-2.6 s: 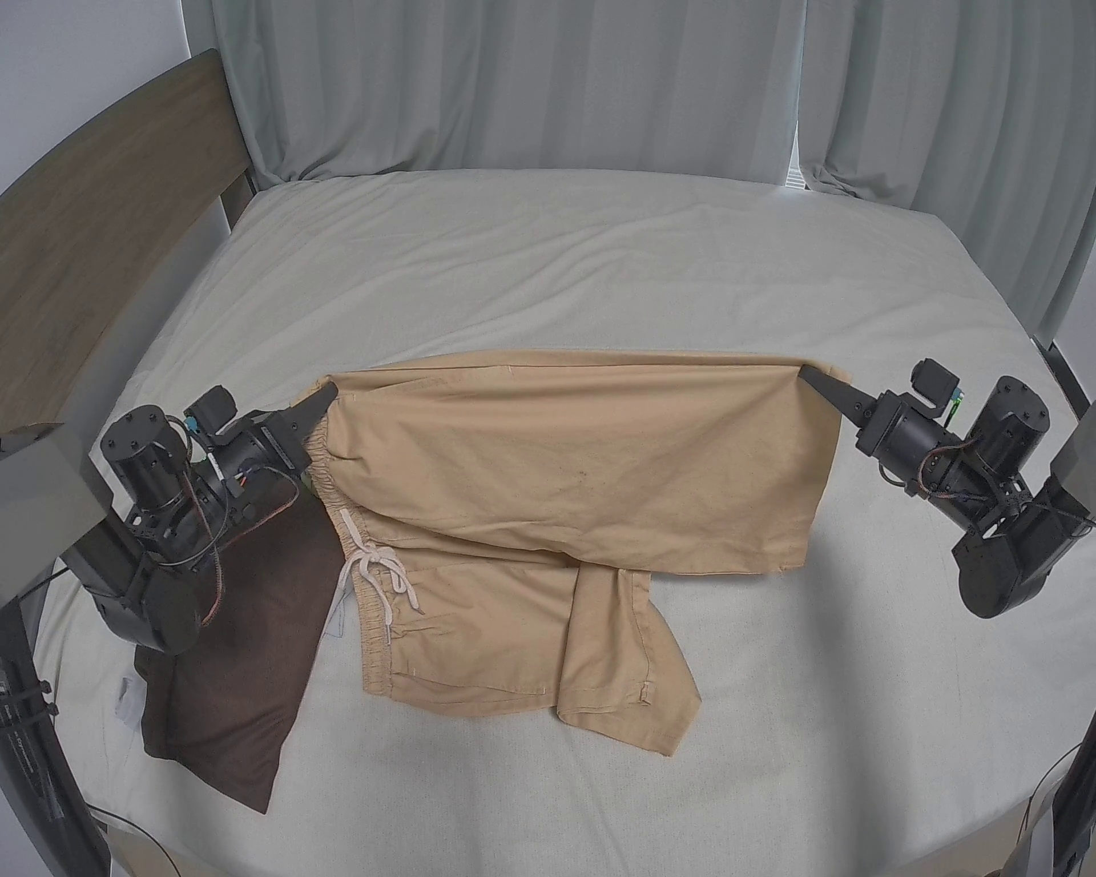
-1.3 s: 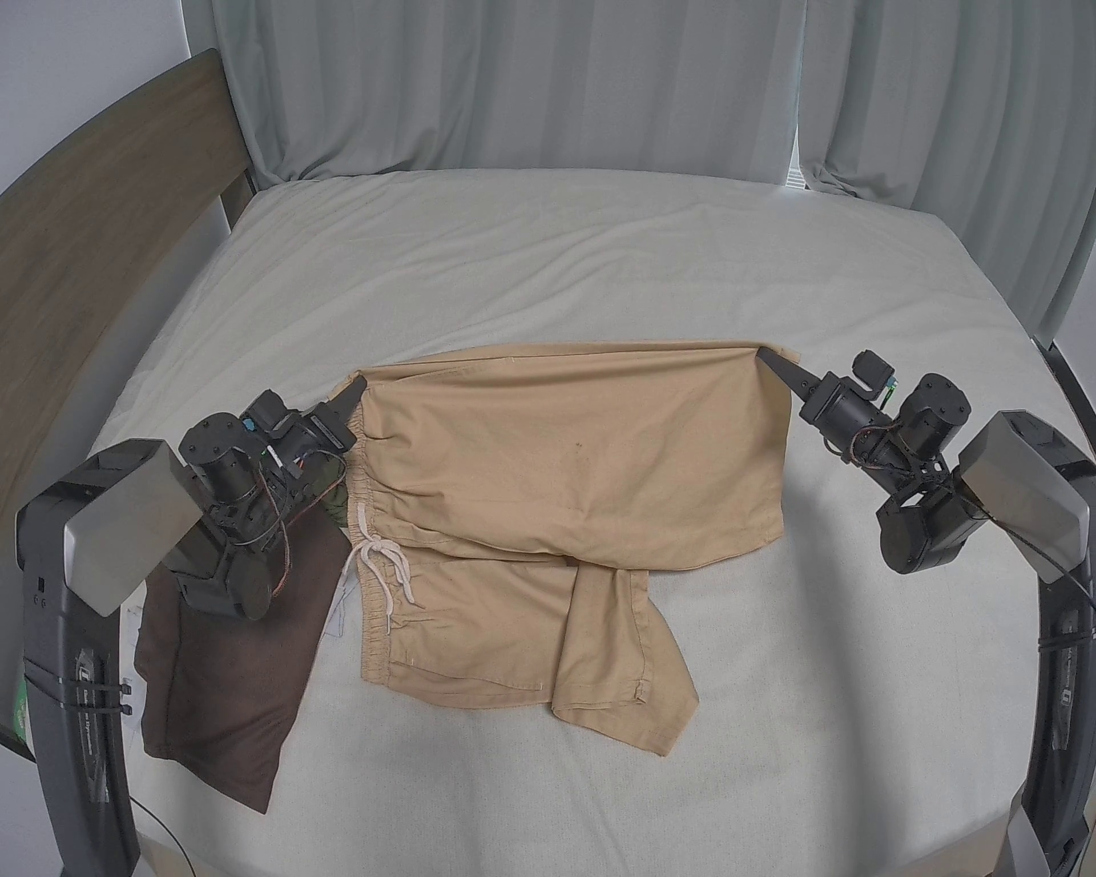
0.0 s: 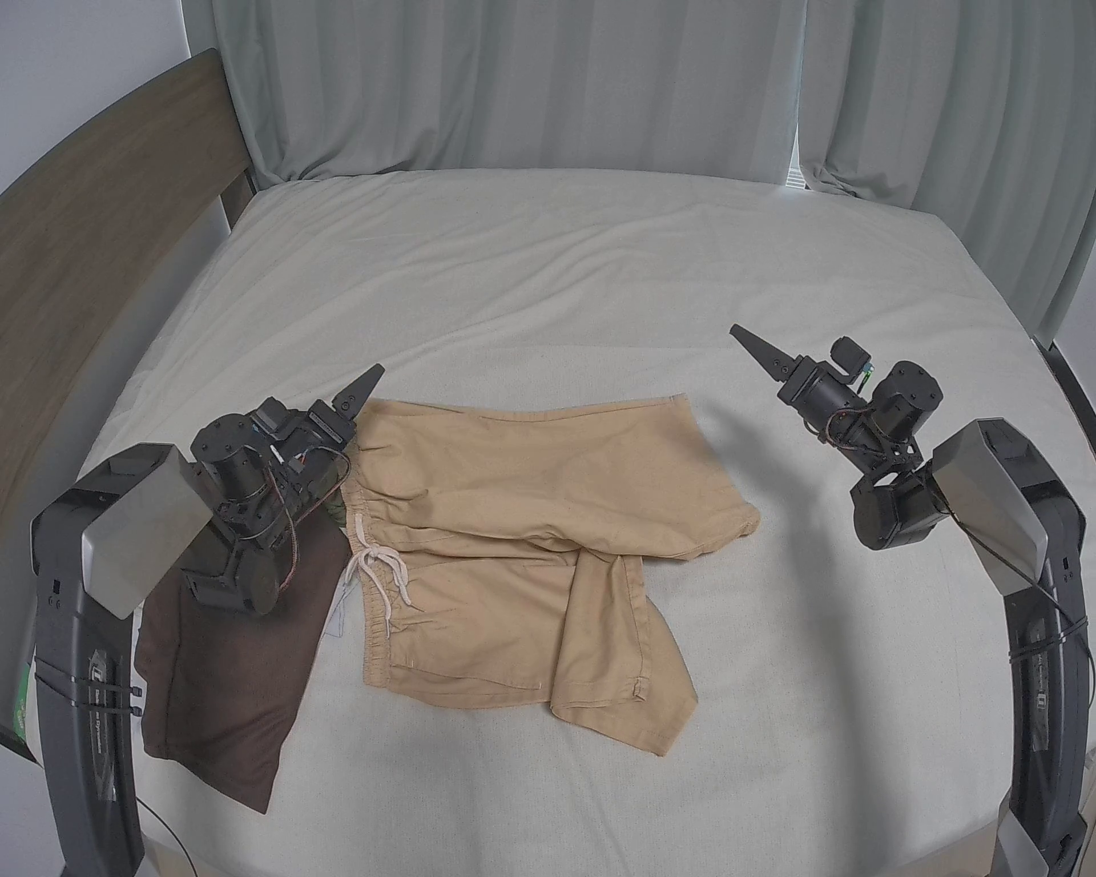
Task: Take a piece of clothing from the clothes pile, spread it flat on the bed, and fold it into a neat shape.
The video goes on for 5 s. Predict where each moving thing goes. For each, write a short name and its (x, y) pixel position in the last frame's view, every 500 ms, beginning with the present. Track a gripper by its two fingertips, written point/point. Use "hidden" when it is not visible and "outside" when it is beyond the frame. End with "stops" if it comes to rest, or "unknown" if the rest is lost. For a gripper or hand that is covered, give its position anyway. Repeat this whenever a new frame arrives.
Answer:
robot's left gripper: (352, 409)/(380, 374) (347, 437)/(376, 398) (292, 488)/(327, 457) (283, 499)/(329, 525) (297, 525)/(343, 562) (306, 529)/(352, 567) stops
robot's right gripper: (738, 329)/(757, 340) (729, 373)/(752, 385) (699, 462)/(731, 452) (719, 548)/(745, 525) (698, 589)/(728, 568) (654, 646)/(693, 628) (631, 674)/(671, 660) (612, 682)/(653, 673) (608, 694)/(652, 688) (593, 697)/(637, 690) (617, 687)/(621, 686)

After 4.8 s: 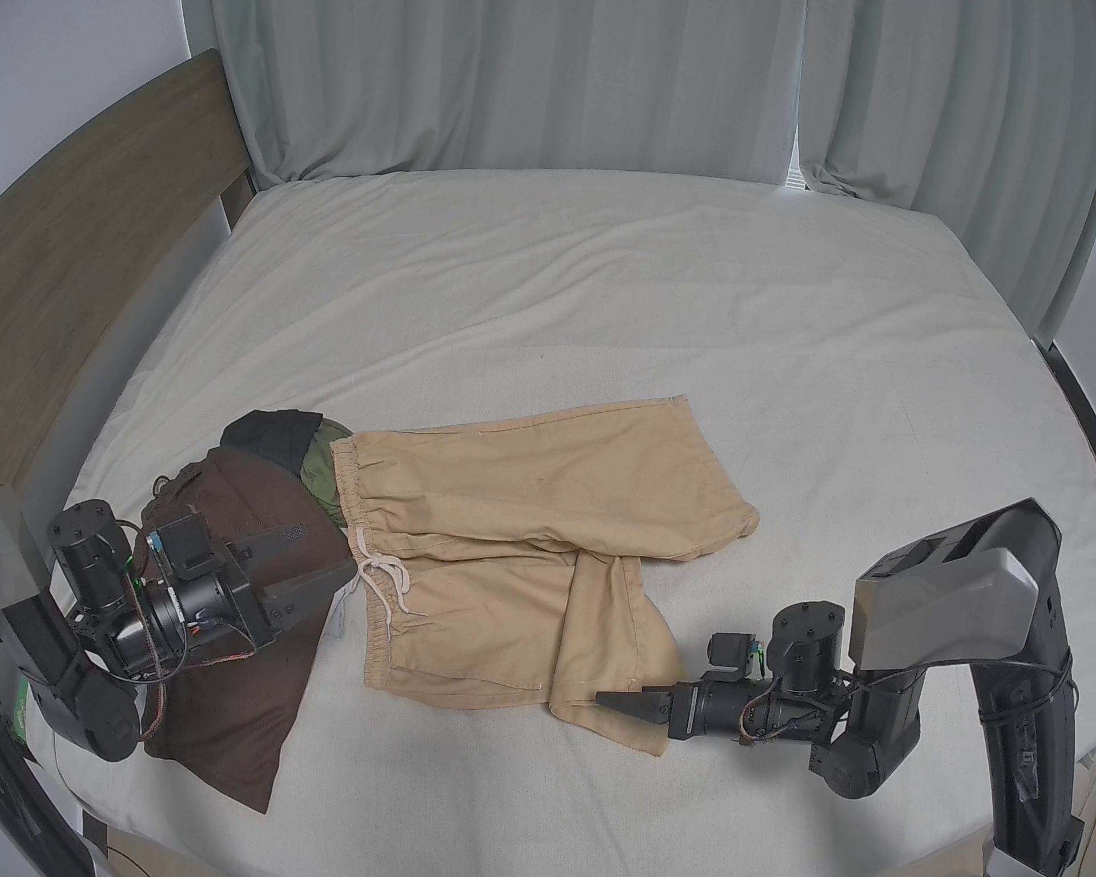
robot's left gripper: (307, 530)/(353, 568) (308, 531)/(354, 569) (307, 529)/(353, 567) (307, 529)/(353, 567) (309, 530)/(354, 569) (309, 532)/(355, 570) (312, 534)/(357, 573) (312, 534)/(357, 573) (312, 535)/(358, 574) (315, 546)/(361, 584) (314, 579)/(358, 618)
robot's right gripper: (599, 692)/(633, 687) (644, 658)/(646, 657) (694, 622)/(697, 622) (738, 557)/(739, 557) (745, 506)/(747, 506) (731, 543)/(772, 545) (706, 571)/(751, 567) (722, 563)/(724, 563) (744, 497)/(747, 497) (722, 519)/(759, 515) (746, 569)/(789, 553)

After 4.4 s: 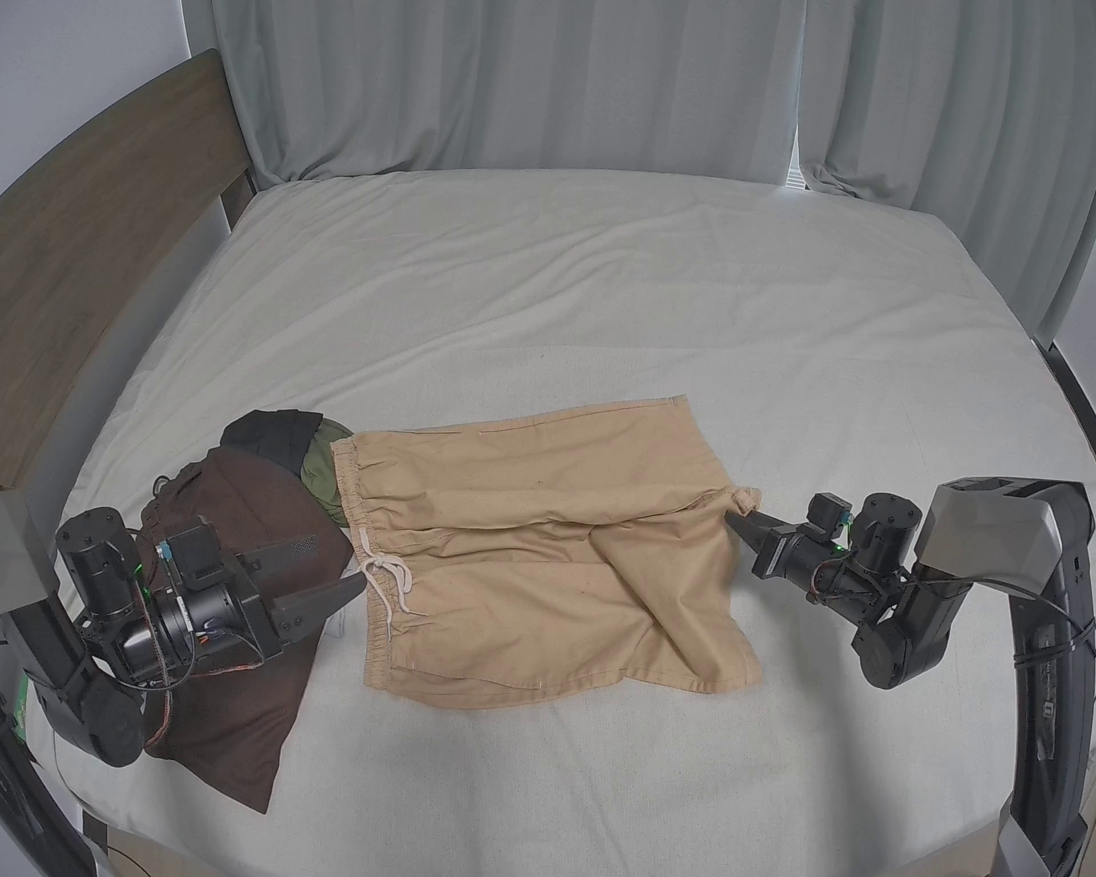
robot's left gripper: (316, 543)/(361, 581) (314, 572)/(359, 611) (316, 618)/(359, 647) (324, 648)/(369, 650) (343, 661)/(390, 656) (375, 665)/(420, 647) (389, 665)/(415, 655) (389, 644)/(393, 643) (381, 635)/(385, 633) stops
robot's right gripper: (729, 512)/(745, 510) (745, 550)/(791, 538) (747, 623)/(783, 586) (742, 626)/(779, 589) (740, 625)/(777, 589) (736, 632)/(774, 594) (735, 635)/(774, 597) (731, 660)/(768, 634) (727, 684)/(764, 668) (716, 690)/(753, 675) (732, 673)/(739, 670)

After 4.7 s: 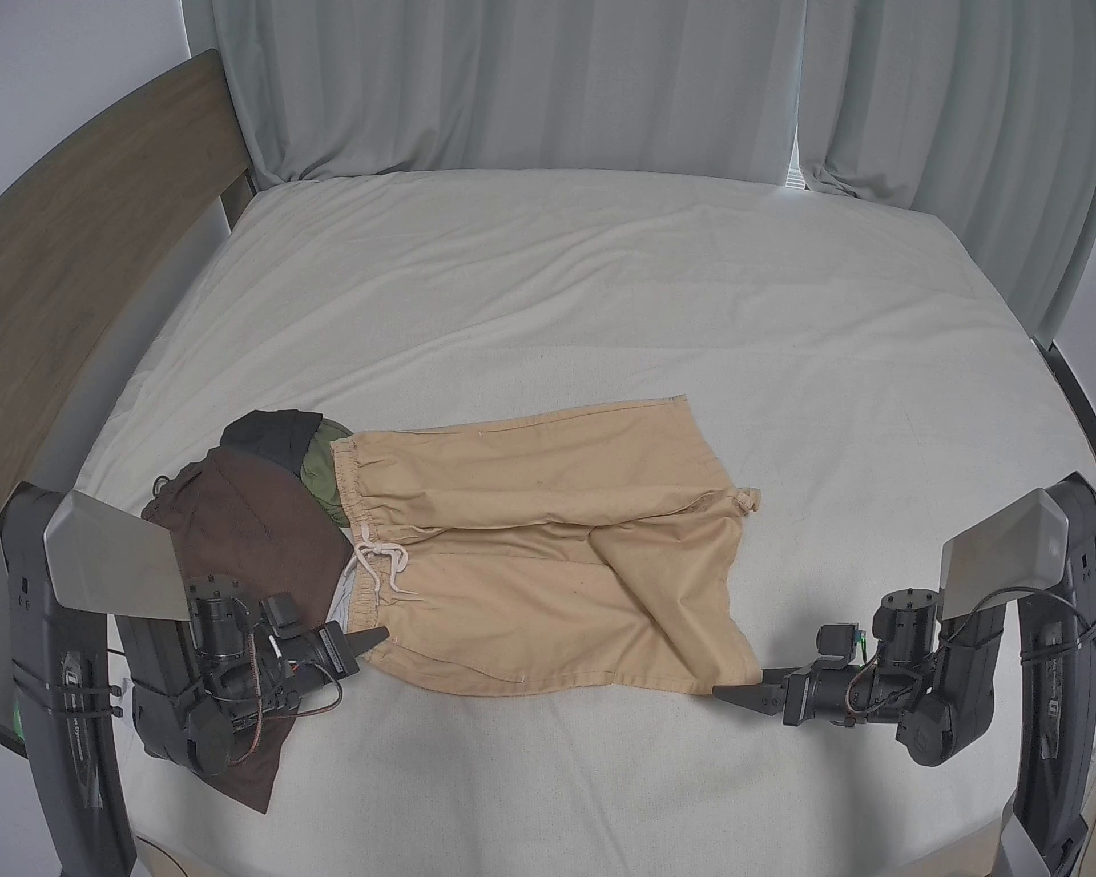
tan drawstring shorts: (546, 553) (551, 561) (556, 569) (562, 581) (566, 592) (564, 595) (561, 600) (558, 603) (558, 592) (558, 585) (560, 574)
robot's left gripper: (381, 634)/(385, 633) (381, 635)/(385, 634) (379, 640)/(383, 638) (367, 685)/(371, 685) (371, 708)/(375, 708) (373, 728)/(377, 728) (360, 747)/(364, 749) (352, 753)/(356, 755) (345, 721)/(349, 724) (344, 682)/(348, 684) (343, 659)/(347, 662)
robot's right gripper: (715, 688)/(752, 674) (735, 671)/(737, 671) (760, 674)/(762, 673) (799, 714)/(801, 713) (803, 724)/(806, 723) (803, 728)/(806, 727) (806, 736)/(809, 734) (816, 725)/(818, 723) (816, 710)/(818, 707) (815, 709)/(817, 707) (816, 700)/(817, 697)

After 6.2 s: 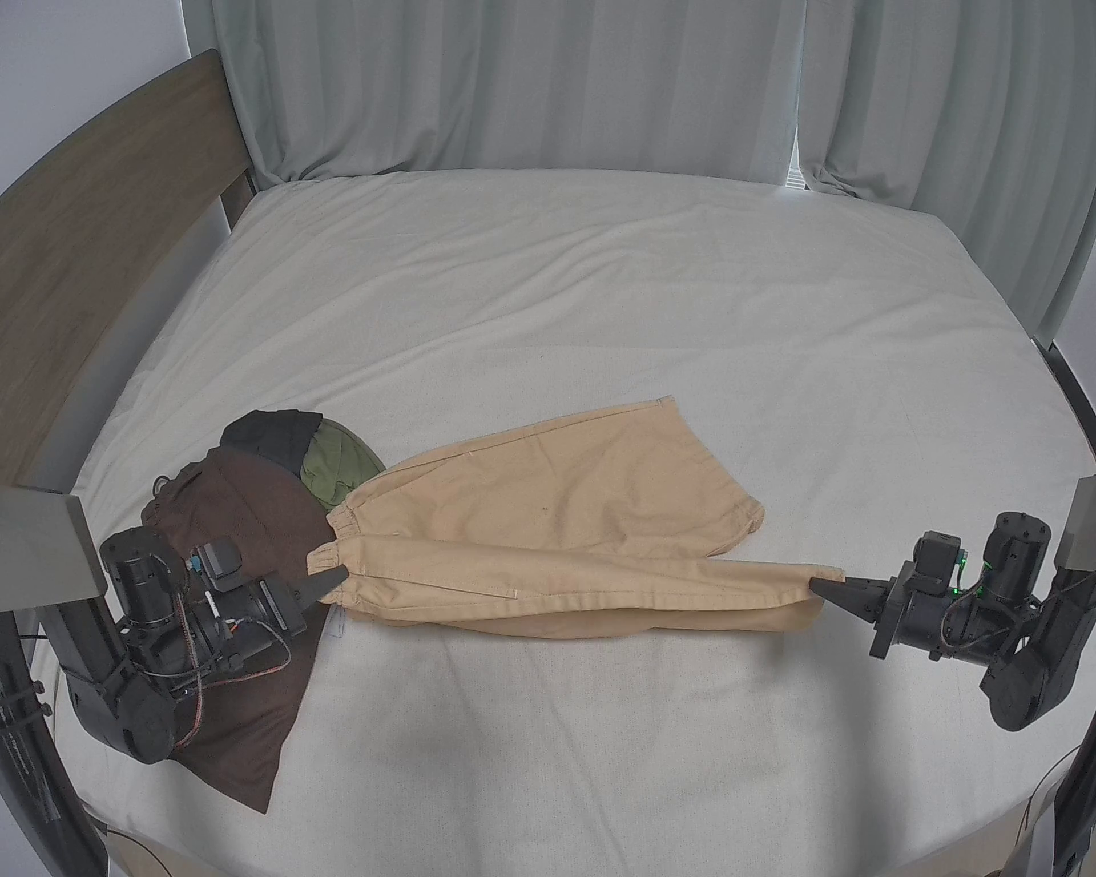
tan drawstring shorts: (565, 534) (568, 526) (570, 518) (570, 515) (570, 513) (569, 512) (563, 505) (562, 505) (552, 511) stops
robot's left gripper: (340, 574)/(343, 573) (342, 568)/(346, 566) (340, 566)/(344, 564) (340, 567)/(344, 565) (341, 573)/(344, 571) (341, 574)/(345, 572) (342, 546)/(345, 544) (340, 534)/(343, 532) (334, 518)/(343, 511) (285, 502)/(322, 467) (292, 500)/(334, 477)
robot's right gripper: (814, 581)/(816, 578) (807, 506)/(809, 504) (798, 436)/(800, 435) (778, 411)/(780, 410) (760, 397)/(762, 397) (741, 376)/(743, 376) (719, 369)/(721, 369) (702, 372)/(704, 372) (692, 369)/(706, 369) (678, 391)/(721, 391) (688, 447)/(729, 450)

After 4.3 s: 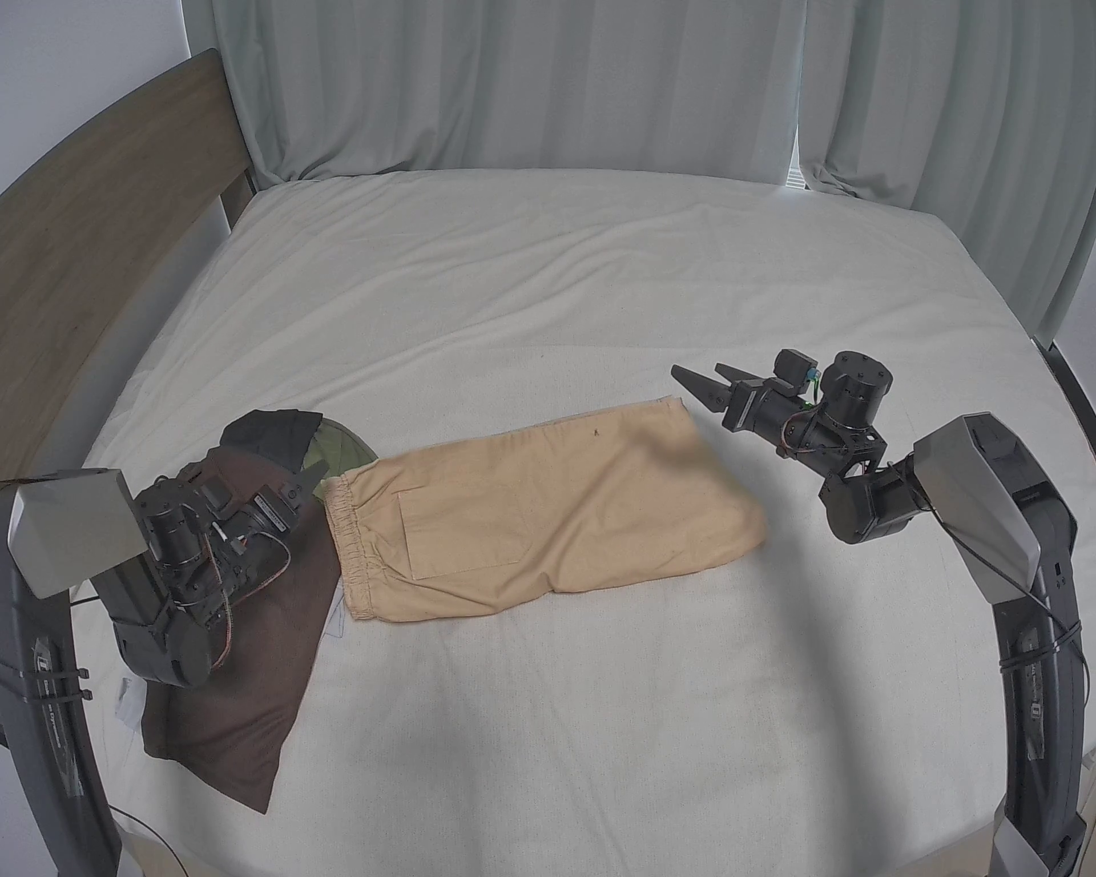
robot's left gripper: (290, 502)/(327, 468) (287, 498)/(324, 465) (293, 505)/(342, 498) (289, 508)/(344, 517) (288, 515)/(343, 523) stops
robot's right gripper: (676, 368)/(719, 367) (684, 438)/(727, 438) (702, 477)/(740, 478) (697, 519)/(737, 523) (684, 553)/(726, 555) (674, 573)/(716, 574) (653, 563)/(695, 569) (618, 535)/(656, 552) (630, 534)/(652, 544) (641, 544)/(643, 545) (644, 555)/(646, 556)

